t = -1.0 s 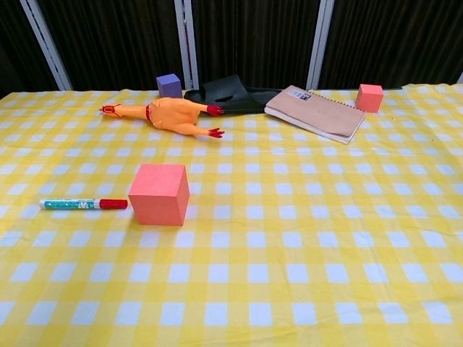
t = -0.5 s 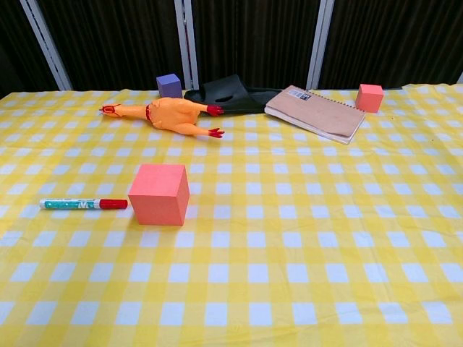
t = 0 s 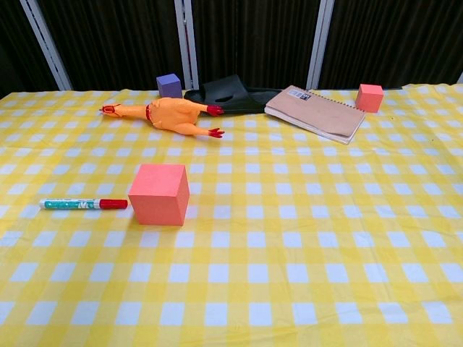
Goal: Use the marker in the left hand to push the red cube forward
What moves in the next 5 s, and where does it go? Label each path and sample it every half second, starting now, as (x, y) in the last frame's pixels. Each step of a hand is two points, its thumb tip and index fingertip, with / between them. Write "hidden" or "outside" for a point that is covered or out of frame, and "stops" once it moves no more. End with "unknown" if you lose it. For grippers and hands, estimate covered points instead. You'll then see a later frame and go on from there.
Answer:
marker with red cap: (84, 204) (84, 204) (84, 204) (84, 204) (85, 204) (84, 204) (94, 200) (125, 197) (157, 200) (161, 201) (187, 202)
large red cube: (160, 194) (160, 194) (160, 194) (160, 194) (160, 194) (160, 194) (168, 194) (188, 193) (221, 195) (226, 196) (252, 197)
five-fingered robot hand: outside (0, 182)/(1, 164) (32, 192)/(37, 175) (53, 205)/(58, 189) (62, 211)/(66, 198) (65, 209)/(67, 199) (74, 207)/(76, 197) (107, 205)/(108, 194) (137, 207)/(137, 197) (139, 207)/(140, 197) (164, 208)/(164, 198)

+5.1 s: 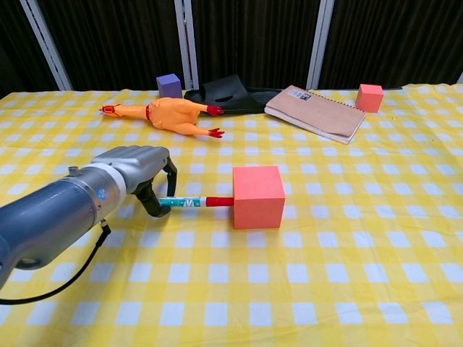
marker with red cap: (192, 202) (229, 205) (233, 204) (240, 204) (272, 207) (275, 204) (251, 196) (142, 177) (81, 183) (93, 186) (93, 187)
large red cube: (258, 197) (296, 200) (303, 200) (309, 200) (338, 201) (358, 201) (362, 201) stops
five-fingered robot hand: (169, 208)/(169, 198) (205, 211)/(205, 200) (209, 209)/(209, 198) (215, 210)/(215, 199) (245, 213)/(246, 201) (248, 210)/(249, 197) (225, 202)/(227, 189) (119, 183)/(122, 172) (59, 189)/(61, 177) (49, 202)/(71, 157) outside

